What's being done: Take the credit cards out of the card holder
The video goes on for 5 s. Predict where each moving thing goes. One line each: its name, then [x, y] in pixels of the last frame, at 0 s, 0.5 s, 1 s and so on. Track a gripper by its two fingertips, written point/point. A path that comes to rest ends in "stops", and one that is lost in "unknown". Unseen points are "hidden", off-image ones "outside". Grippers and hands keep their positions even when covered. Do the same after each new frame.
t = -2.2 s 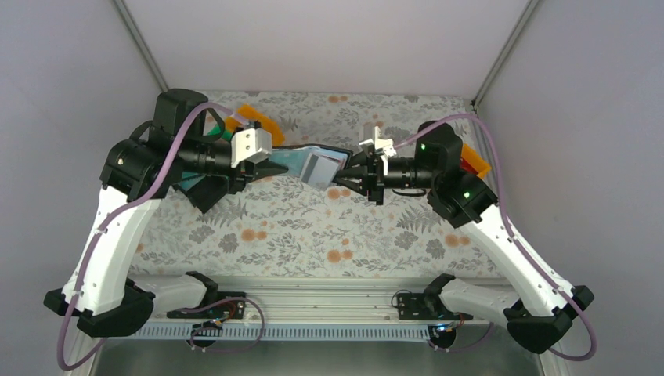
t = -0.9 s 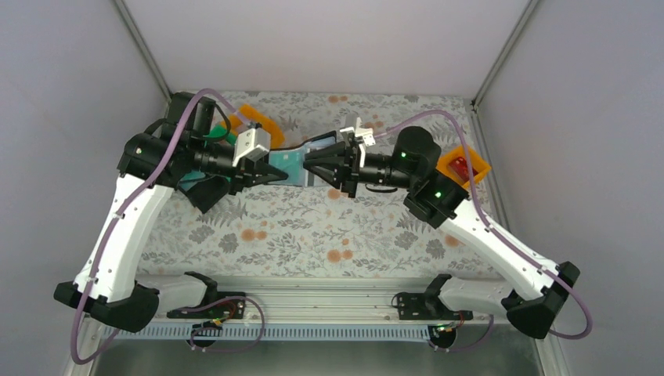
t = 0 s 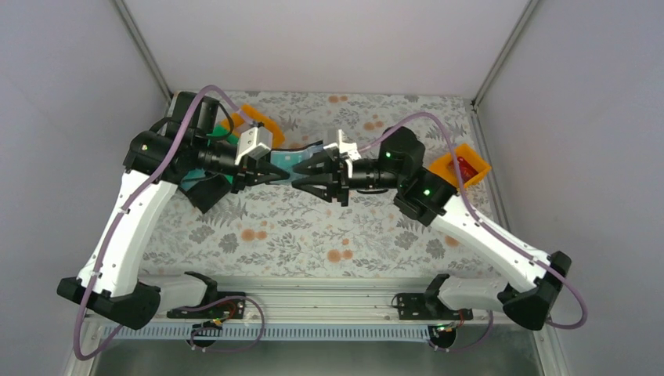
robot's left gripper: [289, 173]/[289, 175] [289, 172]/[289, 175] [289, 173]/[289, 175] [288, 174]/[288, 177] [290, 173]/[290, 175] [289, 171]/[289, 173] [288, 171]/[289, 172] [284, 156]/[288, 179] [271, 151]/[278, 176] [275, 147]/[281, 169] [280, 139]/[289, 169]
robot's right gripper: [293, 183]/[293, 169] [320, 171]/[322, 163] [301, 162]/[302, 154] [299, 171]/[299, 161] [294, 186]/[293, 175] [333, 160]/[340, 147] [323, 169]/[337, 141] [322, 162]/[323, 159] stops

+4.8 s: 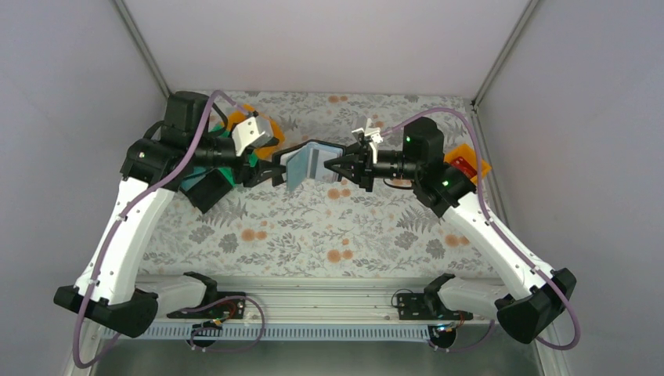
robot's left gripper: [278, 142]/[286, 169] [282, 136]/[292, 171] [281, 145]/[285, 165] [286, 146]/[289, 158] [284, 164]/[284, 178] [284, 156]/[286, 170] [285, 150]/[289, 177] [285, 158]/[287, 181] [286, 159]/[287, 175] [286, 154]/[289, 183] [289, 154]/[290, 186]

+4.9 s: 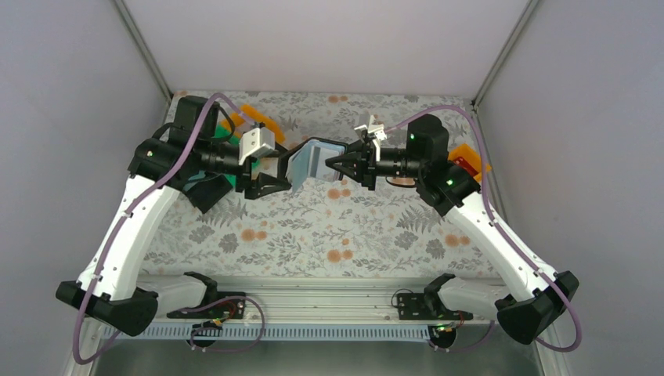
teal credit card: [301, 167] [301, 163] [294, 162] [291, 162] [291, 164] [294, 167] [297, 170] [298, 171] [302, 169] [308, 163] [315, 158]
robot's left gripper: [289, 154]/[290, 186] [291, 154]/[293, 180] [296, 161]/[297, 168] [295, 164]/[295, 166] [292, 161]/[293, 168] [280, 157]/[283, 171] [279, 153]/[282, 171] [284, 149]/[287, 175] [288, 146]/[291, 173] [292, 143]/[297, 177] [290, 132]/[301, 163]

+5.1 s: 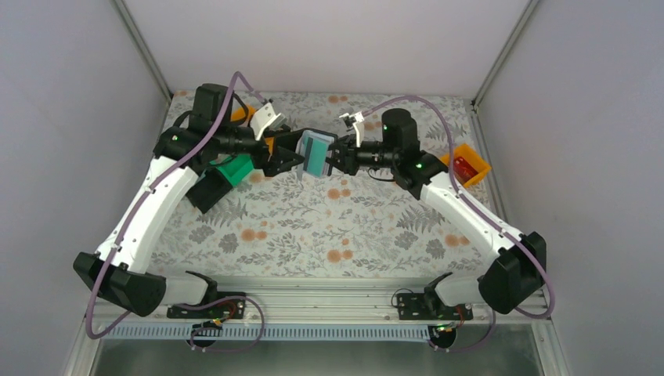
black card holder: [313, 152] [311, 147] [307, 144] [300, 147] [299, 151] [297, 155] [308, 147] [303, 150] [302, 159] stops
teal credit card: [316, 157] [315, 152] [313, 148] [305, 152] [305, 155] [301, 160] [315, 154] [310, 156] [306, 165] stops
robot's left gripper: [290, 130]/[303, 159] [287, 127]/[303, 154] [287, 129]/[299, 146] [284, 142]/[285, 143] [283, 145]/[283, 146] [282, 147]/[282, 148] [229, 111]/[245, 120] [287, 148]/[289, 162] [292, 159]/[294, 170] [293, 168]/[293, 169] [288, 165]/[288, 165]
robot's right gripper: [316, 153]/[317, 151] [316, 149]/[318, 147] [315, 146]/[317, 144] [321, 158]/[328, 145] [325, 168]/[335, 145] [313, 161]/[314, 158] [322, 151]/[325, 149] [318, 155]/[320, 154] [313, 164]/[314, 161] [310, 170]/[311, 163] [311, 173]/[311, 170]

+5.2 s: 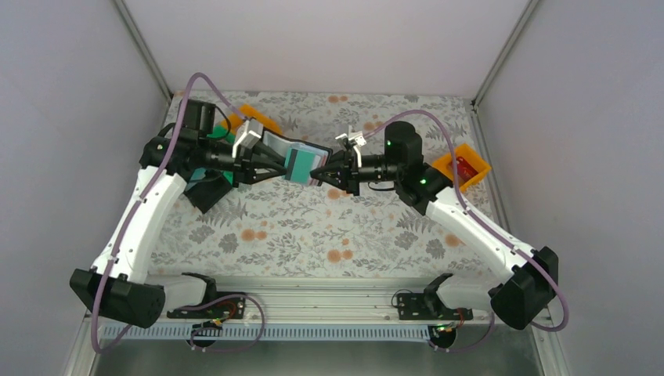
black card holder: [297, 158] [296, 159] [296, 160] [296, 161] [297, 162] [298, 163] [298, 165] [298, 165] [304, 166] [320, 183] [324, 205]
teal credit card: [300, 166] [299, 167] [297, 167] [295, 167] [294, 167] [297, 170] [300, 173] [299, 172] [290, 164] [280, 153] [281, 153]
robot's left gripper: [286, 163]/[286, 170] [285, 163]/[284, 168] [287, 161]/[287, 162] [284, 162]/[284, 163] [283, 160]/[283, 162] [288, 163]/[287, 172] [291, 169]/[290, 174] [288, 172]/[288, 173] [280, 162]/[281, 163] [269, 151]/[269, 152] [270, 152]/[271, 152]
robot's right gripper: [311, 174]/[312, 170] [311, 175]/[312, 172] [311, 176]/[311, 172] [313, 175]/[314, 172] [314, 178]/[314, 174] [313, 179]/[313, 176] [313, 180]/[313, 177] [313, 180]/[313, 177] [317, 175]/[318, 172] [335, 192]/[336, 191] [337, 214]/[339, 215]

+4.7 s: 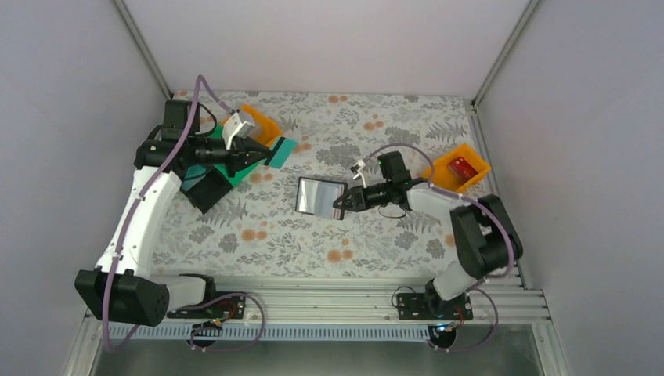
teal credit card: [280, 153] [281, 153] [281, 152] [282, 141] [281, 141] [283, 139] [298, 145] [284, 148] [278, 148] [278, 123] [284, 134]
robot's left gripper: [270, 151]/[270, 152] [271, 152]/[271, 153] [271, 155]/[271, 156] [269, 133]/[269, 134] [267, 140]/[267, 141] [268, 138]/[267, 146] [251, 120]/[262, 161] [279, 131]/[282, 160] [279, 148]/[279, 149] [272, 116]/[272, 118] [272, 124]/[272, 126]
robot's right gripper: [334, 204]/[335, 204] [340, 212]/[345, 214] [364, 178]/[390, 183] [323, 162]/[337, 139] [287, 163]/[291, 146] [284, 155]/[285, 154] [307, 154]/[308, 153] [295, 158]/[295, 157] [290, 157]/[290, 155] [300, 165]/[313, 129] [291, 152]/[293, 131]

